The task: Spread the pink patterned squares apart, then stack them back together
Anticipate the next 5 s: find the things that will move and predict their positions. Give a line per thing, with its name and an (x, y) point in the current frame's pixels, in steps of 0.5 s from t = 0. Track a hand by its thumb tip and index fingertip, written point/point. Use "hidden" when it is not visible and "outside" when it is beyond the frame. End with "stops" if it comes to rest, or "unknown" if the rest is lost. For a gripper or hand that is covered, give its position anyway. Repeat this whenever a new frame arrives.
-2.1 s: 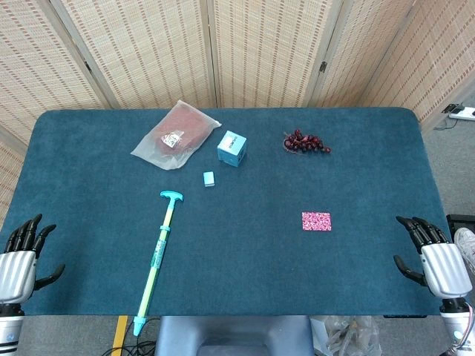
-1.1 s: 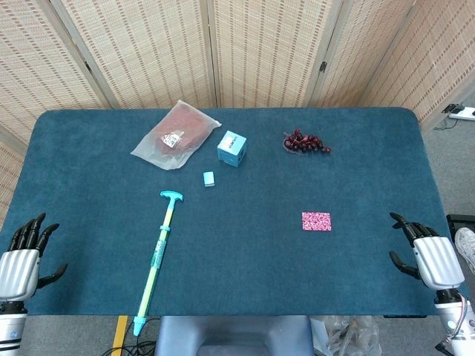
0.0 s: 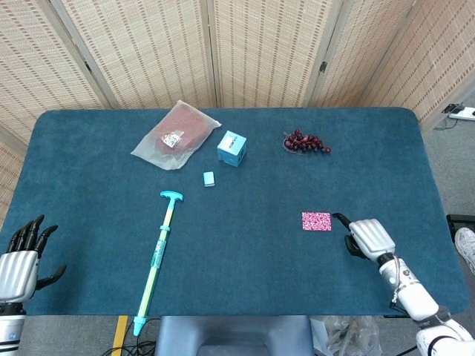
pink patterned square: (316, 221) (316, 221) (316, 221) (316, 222) (316, 228) (318, 239) (321, 249) (321, 249) (321, 249) (321, 249) hidden
pink patterned square: (316, 221) (316, 221) (316, 221) (316, 222) (315, 226) (315, 230) (315, 231) (315, 231) (311, 232) (297, 238) (281, 244)
left robot hand: (65, 266)/(57, 226) (65, 266)/(56, 226) (64, 266)/(56, 227) (63, 267)/(55, 228) (61, 268)/(53, 229) (61, 269)/(52, 230) (61, 270)/(52, 231) (61, 269)/(52, 231) (60, 269)/(51, 230) (58, 270)/(49, 231) (56, 271)/(47, 232)
right robot hand: (347, 237)/(332, 214) (332, 237)/(319, 215) (328, 246)/(317, 216) (326, 244)/(315, 217) (326, 250)/(314, 224) (329, 261)/(316, 236) (333, 272)/(320, 246) (338, 257)/(325, 230) (331, 254)/(318, 229) (315, 257)/(301, 231) (304, 261)/(289, 236)

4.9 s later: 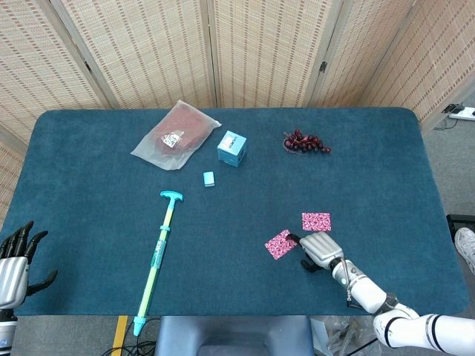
pink patterned square: (316, 221) (316, 221) (316, 221) (316, 221) (316, 221) (316, 220) (315, 224) (315, 238) (319, 249) stops
right robot hand: (301, 261)/(286, 237) (316, 262)/(301, 230) (324, 240)/(315, 211) (321, 233)/(313, 208) (320, 232)/(313, 209) (320, 231)/(314, 209) (320, 235)/(313, 213) (322, 249)/(313, 226) (325, 260)/(317, 236) (327, 260)/(319, 237) (321, 257)/(312, 235)

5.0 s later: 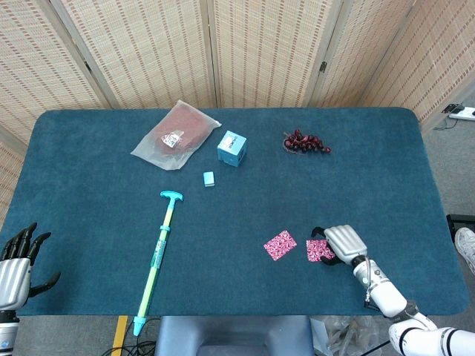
pink patterned square: (280, 245) (280, 245) (280, 245) (280, 245) (282, 243) (286, 240) (313, 245) (320, 248) stops
left robot hand: (60, 272)/(50, 233) (54, 275)/(43, 236) (52, 275)/(41, 237) (52, 275)/(41, 236) (53, 275)/(42, 236) (53, 275)/(42, 236) (59, 275)/(49, 235) stops
right robot hand: (321, 257)/(312, 235) (293, 255)/(279, 235) (289, 252)/(272, 234) (288, 252)/(272, 234) (289, 251)/(275, 232) (293, 248)/(281, 228) (318, 254)/(311, 233) (326, 259)/(319, 237) (325, 260)/(318, 238) (326, 261)/(319, 237) (352, 243)/(347, 219)

